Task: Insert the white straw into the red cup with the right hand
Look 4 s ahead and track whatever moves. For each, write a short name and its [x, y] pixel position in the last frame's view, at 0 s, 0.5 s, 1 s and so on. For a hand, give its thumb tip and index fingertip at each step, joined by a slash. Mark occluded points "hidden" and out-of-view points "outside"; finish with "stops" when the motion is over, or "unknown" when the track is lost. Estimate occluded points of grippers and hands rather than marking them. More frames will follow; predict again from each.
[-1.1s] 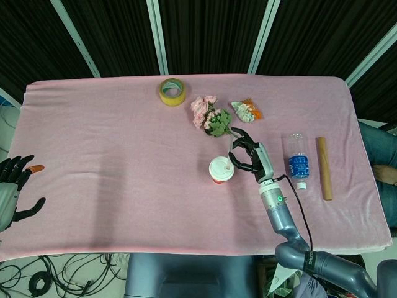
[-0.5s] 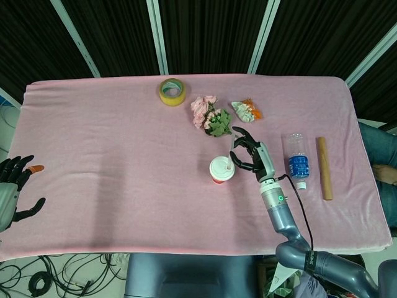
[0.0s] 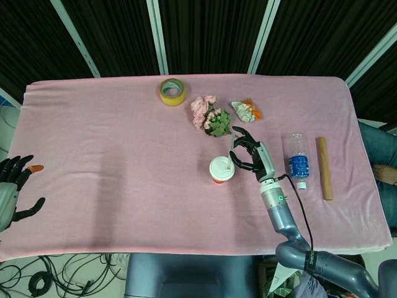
white straw: [231, 151] [231, 153] [231, 158] [230, 162] [230, 166] [230, 167] stops
right robot hand: [231, 152]/[234, 147] [231, 155]/[234, 148] [231, 160]/[234, 154] [231, 165]/[234, 159] [231, 168]/[234, 163] [230, 170]/[232, 162] [233, 170]/[232, 161] [255, 172]/[258, 158] [303, 179]/[307, 151]

